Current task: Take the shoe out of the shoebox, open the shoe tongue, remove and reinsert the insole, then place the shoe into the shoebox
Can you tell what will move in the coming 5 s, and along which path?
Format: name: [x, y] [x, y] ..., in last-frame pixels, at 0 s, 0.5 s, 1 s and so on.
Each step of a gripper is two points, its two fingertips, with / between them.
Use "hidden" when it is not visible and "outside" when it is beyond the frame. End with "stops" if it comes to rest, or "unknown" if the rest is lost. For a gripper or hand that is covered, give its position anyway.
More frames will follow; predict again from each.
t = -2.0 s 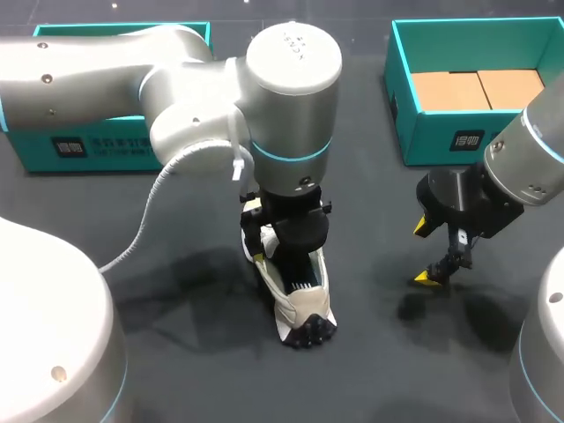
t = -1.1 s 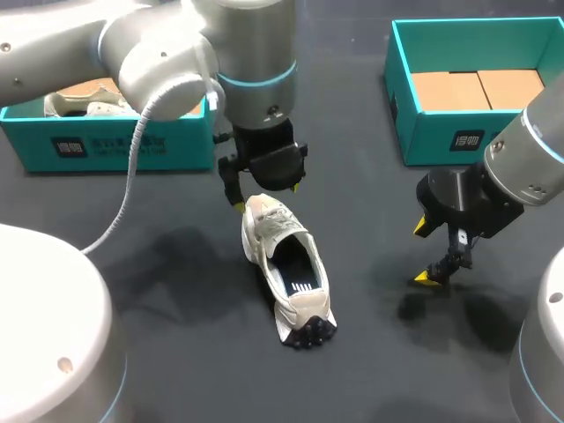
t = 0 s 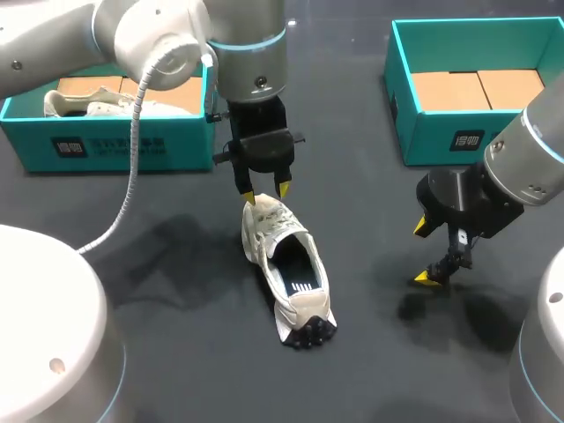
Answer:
robot's left gripper: [277, 197]/[255, 203] [293, 231]/[273, 237] [301, 237]/[282, 243] [305, 256]/[286, 261] [289, 242]/[270, 248] [298, 243]/[280, 250] [303, 231]/[258, 256] [303, 237]/[265, 269] [293, 241]/[278, 286] [296, 266]/[307, 314] [307, 277]/[325, 322]

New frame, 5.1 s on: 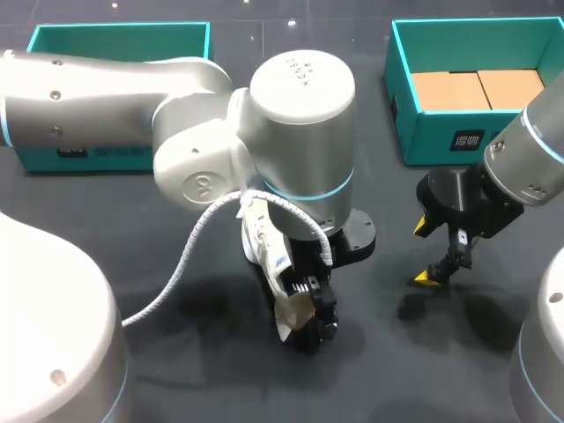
white and beige sneaker: [288, 270] [288, 270] [288, 270] [288, 269] [286, 261] [284, 229] [271, 175] [247, 105] [224, 71] [201, 50] [135, 22]
robot's left gripper: [307, 278]/[325, 323] [307, 297]/[328, 340] [307, 306]/[328, 346] [311, 322]/[319, 336] [313, 322]/[317, 329] [303, 290]/[305, 297] [279, 228]/[280, 235] [247, 153]/[247, 159] [220, 119]/[220, 124] [198, 98]/[198, 103] [133, 55]/[133, 60]

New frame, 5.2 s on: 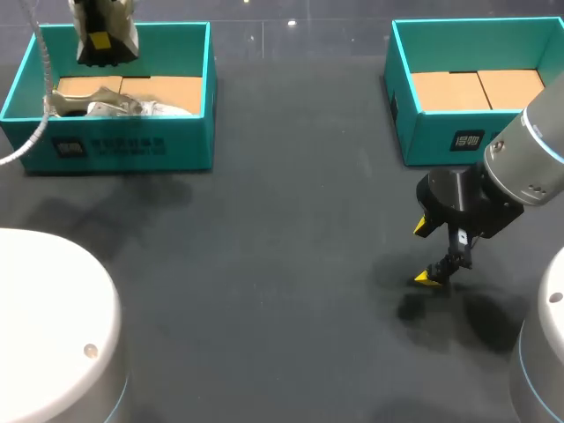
white and beige sneaker: [109, 11] [93, 5] [78, 0] [71, 0] [69, 0] [81, 0] [93, 1] [98, 6] [104, 11] [107, 22] [111, 36]
robot's left gripper: [103, 41]/[103, 46] [68, 18]/[66, 22] [63, 14]/[62, 19] outside outside outside outside outside [26, 2]/[18, 0] [32, 10]/[23, 9] [39, 30]/[31, 29]

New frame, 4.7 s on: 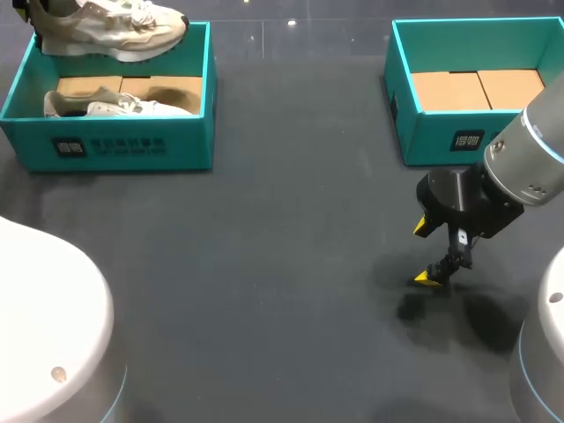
white and beige sneaker: [108, 29] [113, 41] [113, 40] [117, 53] [123, 66] [128, 72] [130, 77] [131, 78] stops
robot's left gripper: [35, 20]/[27, 19] [42, 34]/[34, 33] [43, 33]/[36, 31] [50, 45]/[43, 44] [57, 59]/[50, 57] [63, 66]/[56, 64] [67, 70]/[60, 69] [69, 74]/[63, 72] [69, 77]/[62, 76] [70, 81]/[61, 79] [76, 76]/[52, 72]

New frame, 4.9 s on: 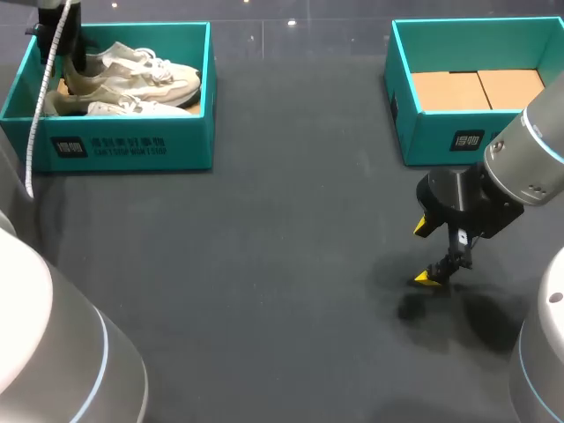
robot's left gripper: [74, 78]/[54, 74] [87, 59]/[47, 54] [76, 37]/[33, 33] [62, 47]/[16, 43] [43, 67]/outside [49, 82]/[2, 80] [60, 91]/[15, 88] [66, 97]/[23, 94] [71, 105]/[33, 102] [71, 118]/[37, 115] [70, 125]/[44, 123]

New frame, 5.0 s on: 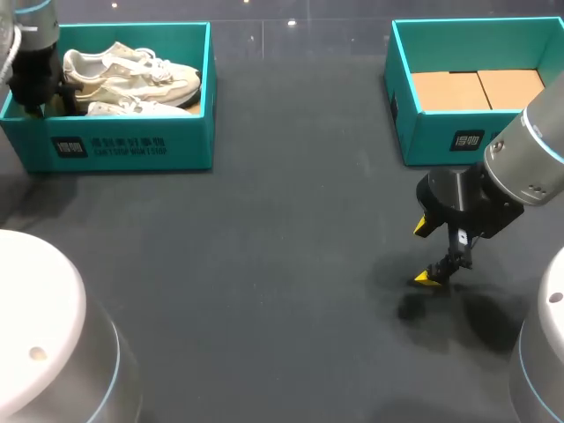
white sneaker with black logo: [121, 123] [120, 121] [119, 119] [118, 115] [113, 99] [108, 83] [95, 55] [86, 32] [84, 31] [92, 47] [120, 87]
robot's left gripper: [70, 125]/[43, 123] [68, 127]/[42, 125] [58, 126]/[49, 125] [53, 123]/[43, 123] [47, 107]/[38, 107] [33, 84]/[24, 84] [21, 60]/[12, 59] [3, 28]/outside outside outside [28, 85]/[16, 84]

